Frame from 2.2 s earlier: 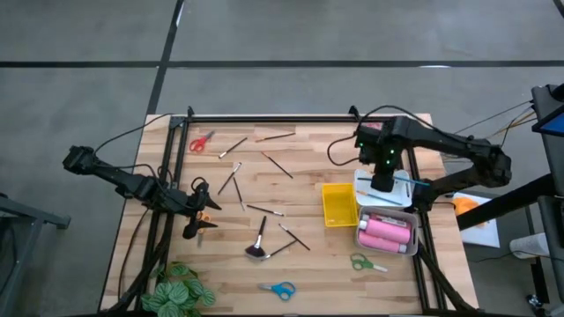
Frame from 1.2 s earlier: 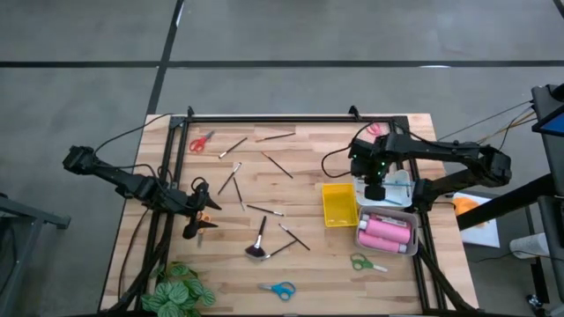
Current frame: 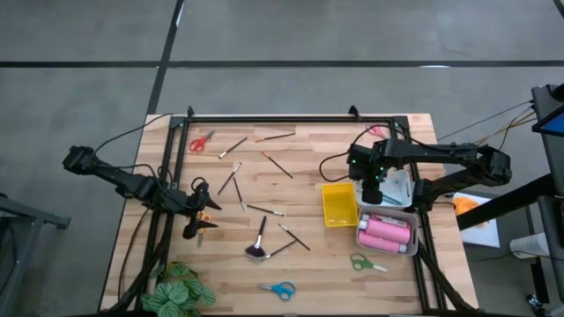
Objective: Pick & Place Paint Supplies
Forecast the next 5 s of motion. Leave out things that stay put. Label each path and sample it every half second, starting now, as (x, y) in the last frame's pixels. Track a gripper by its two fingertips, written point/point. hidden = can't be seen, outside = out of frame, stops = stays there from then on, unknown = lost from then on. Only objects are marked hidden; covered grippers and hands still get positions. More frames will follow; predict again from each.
thin black paintbrush with orange tip: (278, 165) (278, 165) (278, 165) (278, 165) (278, 165) (278, 165) (278, 165) (278, 165) (283, 160) (290, 151) (298, 143)
robot's right gripper: (364, 189)/(364, 185) (359, 186)/(361, 179) (322, 147)/(326, 141) (289, 152)/(293, 146) (273, 164)/(277, 159) (274, 168)/(278, 162) (279, 169)/(282, 164) (282, 167)/(282, 167) (283, 166)/(283, 166) (287, 159)/(287, 159) (305, 146)/(305, 146)

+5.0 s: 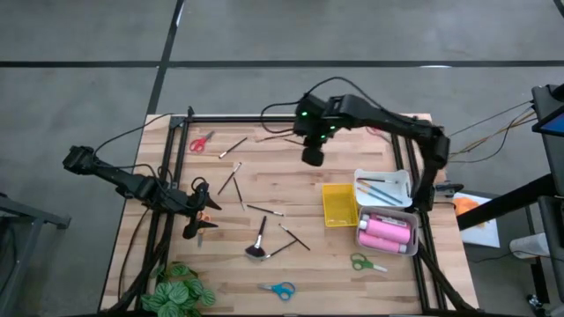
thin black paintbrush with orange tip: (298, 143) (340, 155) (373, 176) (380, 186) stops
robot's right gripper: (305, 146)/(305, 146) (349, 156)/(349, 156) (384, 178)/(384, 178) (391, 189)/(391, 189) (390, 189)/(390, 189) (389, 191)/(390, 186) (377, 178)/(378, 172) (325, 139)/(326, 132) (298, 147)/(297, 141) (287, 137)/(287, 132) (286, 133)/(287, 128)

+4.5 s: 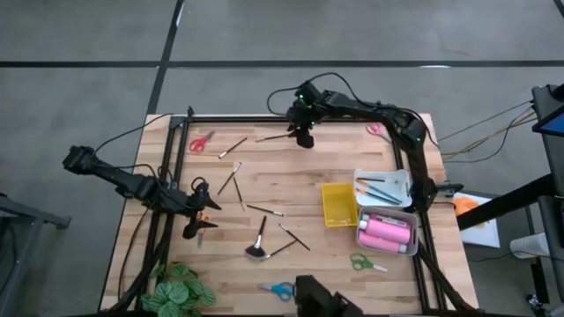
robot's right gripper: (287, 137)/(287, 132) (286, 133)/(287, 128) (287, 142)/(287, 138) (280, 143)/(280, 140) (286, 132)/(289, 129) (291, 127)/(295, 124) (290, 133)/(294, 130) (291, 130)/(295, 127) (289, 133)/(293, 131) (295, 138)/(298, 135) (302, 144)/(304, 140)

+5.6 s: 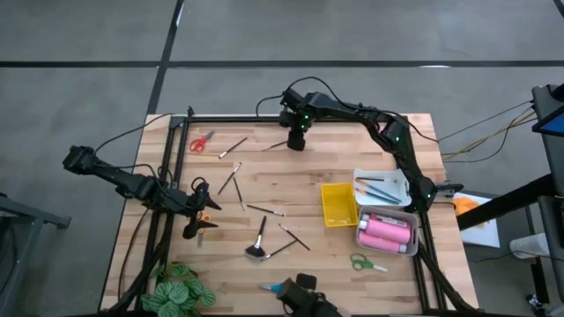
robot's right gripper: (290, 140)/(291, 135) (291, 142)/(291, 137) (292, 144)/(293, 140) (293, 149)/(295, 146) (288, 142)/(289, 139) (297, 144)/(298, 139) (297, 146)/(297, 142) (298, 144)/(298, 144) (300, 143)/(300, 143) (299, 145)/(299, 145) (304, 148)/(304, 148)

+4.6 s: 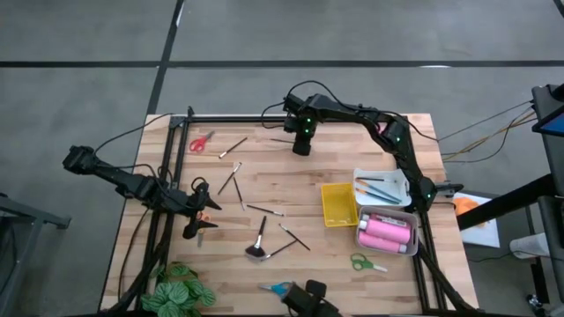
thin dark paintbrush with gold tip: (282, 141) (285, 141) (286, 128) (308, 132) (346, 158) (376, 179) (376, 183) (376, 186) (375, 188) stops
robot's right gripper: (299, 145)/(299, 145) (304, 146)/(304, 146) (305, 135)/(305, 135) (334, 137)/(334, 137) (369, 165)/(369, 164) (397, 188)/(397, 188) (404, 196)/(404, 196) (400, 194)/(400, 193) (397, 194)/(397, 194) (397, 195)/(397, 195) (394, 198)/(397, 193)

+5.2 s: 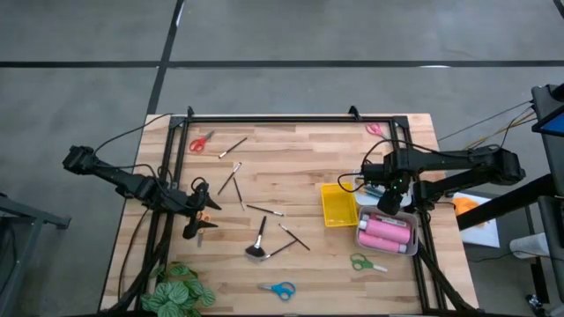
robot's right gripper: (394, 199)/(397, 193) (382, 188)/(384, 182) (337, 154)/(338, 148) (320, 160)/(323, 154) (301, 195)/(304, 190) (292, 224)/(295, 219) (285, 231)/(289, 225) (288, 236)/(292, 230) (291, 233)/(291, 232) (291, 232)/(291, 232) (285, 221)/(285, 221)

